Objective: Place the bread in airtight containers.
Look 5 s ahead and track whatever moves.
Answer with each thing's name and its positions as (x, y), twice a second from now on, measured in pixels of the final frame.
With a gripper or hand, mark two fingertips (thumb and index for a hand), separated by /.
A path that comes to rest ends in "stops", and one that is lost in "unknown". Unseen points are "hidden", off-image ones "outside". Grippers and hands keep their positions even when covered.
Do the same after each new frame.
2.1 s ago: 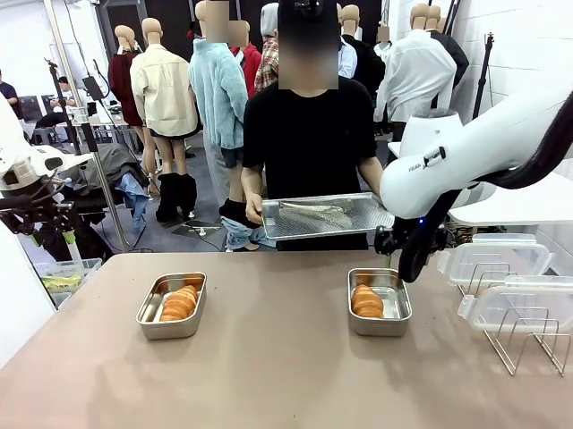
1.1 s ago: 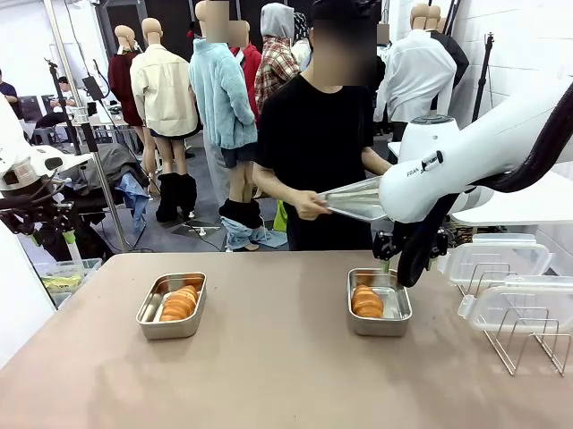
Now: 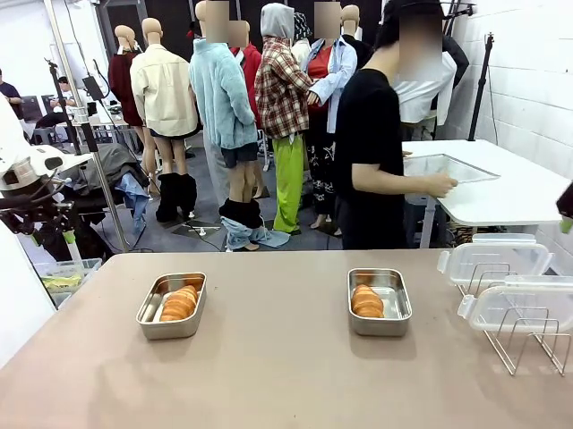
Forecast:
metal mesh tray: (443, 170) (470, 176) (483, 181) (487, 182) stops
metal tongs: (441, 170) (469, 175) (479, 180) stops
hand on the left: (451, 180)/(457, 184) (486, 186)/(491, 191) (495, 186)/(500, 194) (498, 188)/(507, 196) (467, 188)/(472, 194) (412, 201)/(412, 206) (355, 224)/(352, 230) (315, 231)/(311, 236) (284, 235)/(280, 239) (276, 246)/(272, 252) (268, 252)/(263, 258)
hand on the right: (406, 153)/(413, 155) outside (445, 162)/(450, 164) (453, 164)/(460, 167) outside outside outside outside (377, 228)/(382, 234) (371, 248)/(377, 255) (372, 253)/(377, 259)

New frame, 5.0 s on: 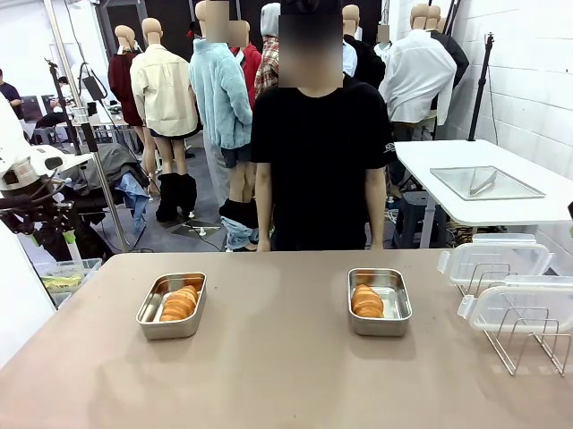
hand on the left: (268, 252)/(263, 258) (246, 253)/(243, 260) (242, 254)/(238, 261) (247, 255)/(244, 262) (259, 256)/(255, 263) (264, 256)/(260, 263) stops
hand on the right: (372, 253)/(377, 259) (354, 251)/(360, 258) (353, 251)/(358, 258) (354, 252)/(360, 259) (361, 253)/(366, 259) (366, 253)/(370, 259) stops
robot's right gripper: outside outside outside outside/(571, 229) outside/(566, 236) (571, 234)/(571, 258) (545, 287)/outside (547, 262)/outside (530, 260)/(554, 286) (520, 265)/(537, 292) (518, 271)/(534, 299)

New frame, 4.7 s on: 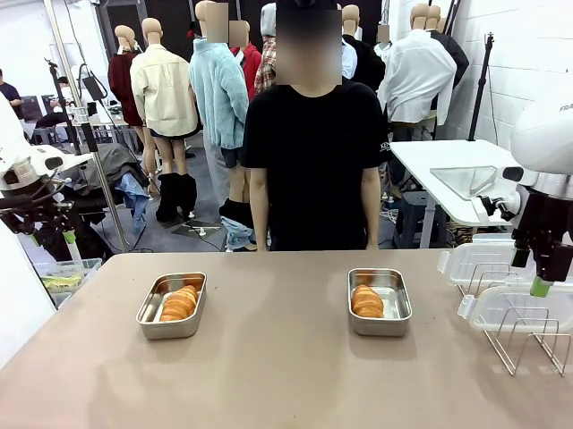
clear plastic lid: (525, 307) (525, 307) (525, 307) (524, 301) (524, 299) (524, 298) (528, 272) (490, 225) (424, 174) (397, 175) (391, 178)
hand on the right: (367, 253)/(372, 259) (367, 253)/(372, 259) (367, 253)/(372, 259) (367, 253)/(372, 259) (367, 253)/(372, 259) (367, 253)/(372, 259) (367, 253)/(372, 259) (366, 251)/(372, 257) (365, 248)/(372, 254) (370, 216)/(360, 219) (376, 187)/(362, 187)
robot's right gripper: (519, 269)/(537, 296) (516, 272)/(530, 300) (516, 275)/(526, 301) (518, 285)/(522, 296) (519, 288)/(521, 291) (519, 288)/(521, 291) (522, 270)/(524, 273) (512, 180)/(512, 182) (417, 146)/(414, 145) (393, 162)/(390, 161) (393, 161)/(390, 160)

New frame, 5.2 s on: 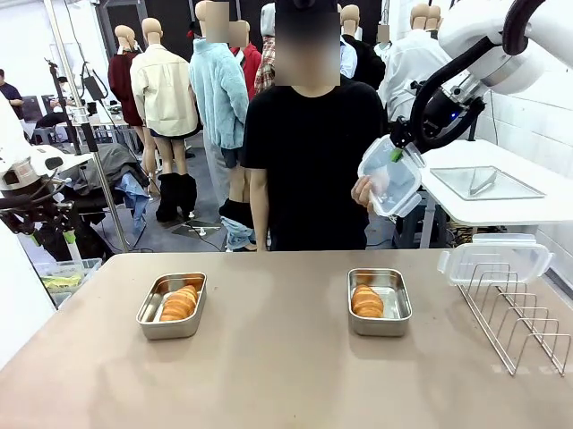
clear plastic lid: (391, 177) (391, 177) (388, 180) (365, 191) (344, 192) (331, 191) (329, 195) (336, 198) (328, 202) (283, 221) (219, 253)
hand on the left: (267, 256)/(263, 263) (266, 256)/(262, 263) (266, 256)/(262, 263) (265, 256)/(262, 263) (260, 256)/(256, 263) (251, 256)/(247, 264) (251, 256)/(248, 264) (261, 253)/(256, 260) (274, 228)/(269, 237) (256, 212)/(252, 225) (195, 247)/(184, 255)
hand on the right: (377, 180)/(368, 178) (377, 180)/(368, 178) (376, 183)/(366, 182) (370, 191)/(356, 196) (352, 189)/(342, 195) (338, 188)/(329, 195) (337, 190)/(328, 197) (346, 192)/(337, 200) (343, 197)/(335, 205) (305, 216)/(304, 224) (247, 246)/(250, 255)
robot's right gripper: (393, 161)/(390, 159) (394, 161)/(390, 159) (401, 159)/(393, 155) (455, 167)/(438, 165) (512, 191)/(505, 202) stops

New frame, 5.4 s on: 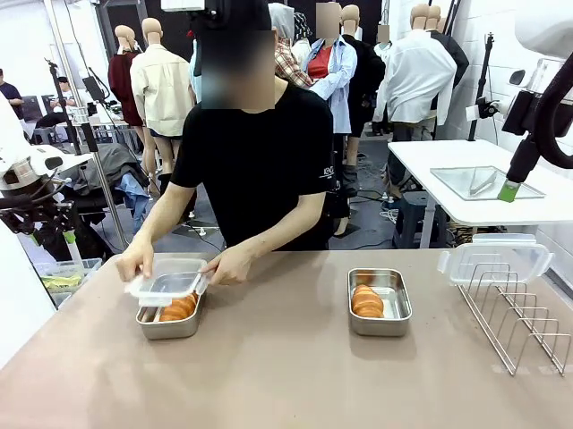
clear plastic lid: (168, 280) (171, 291) stops
hand on the left: (147, 275)/(131, 279) (148, 287)/(128, 301) (150, 294)/(130, 316) (151, 293)/(135, 318) (151, 294)/(134, 313) (148, 296)/(132, 313) (154, 301)/(140, 318) (161, 307)/(151, 326) (169, 311)/(158, 331) (172, 291)/(156, 309) (207, 237)/(204, 245)
hand on the right: (201, 271)/(207, 280) (200, 283)/(207, 299) (191, 290)/(191, 310) (187, 289)/(183, 309) (189, 289)/(184, 308) (190, 292)/(183, 307) (184, 287)/(180, 300) (176, 280)/(176, 291) (171, 277)/(173, 286) (222, 258)/(223, 267) (343, 238)/(348, 243)

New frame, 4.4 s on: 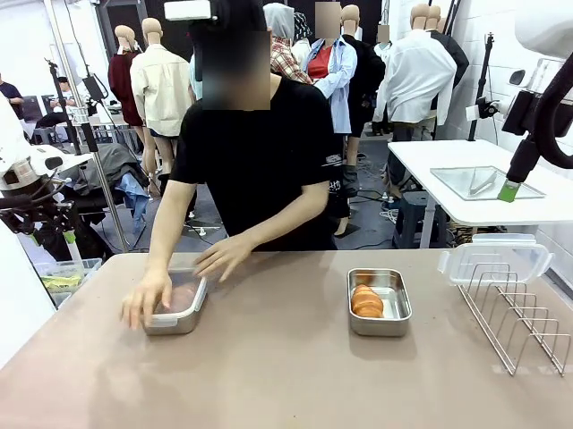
hand on the left: (167, 306)/(148, 325) (191, 232)/(188, 241) (273, 255)/(269, 262) (265, 255)/(262, 262) (259, 256)/(255, 263) (264, 254)/(260, 261) (270, 253)/(265, 260) (272, 253)/(268, 260) stops
hand on the right: (194, 264)/(193, 273) (333, 235)/(339, 239) (381, 251)/(385, 258) (371, 250)/(376, 257) (362, 248)/(368, 256) (366, 250)/(371, 257) (371, 251)/(375, 258) stops
robot's right gripper: (511, 189)/(504, 200) (511, 189)/(504, 200) (511, 189)/(504, 200) (511, 189)/(504, 200) (511, 189)/(504, 200) (513, 190)/(507, 204) (507, 205)/(511, 226) (500, 214)/(507, 235) (494, 222)/(498, 242) (486, 230)/(490, 250) (482, 237)/(486, 256)

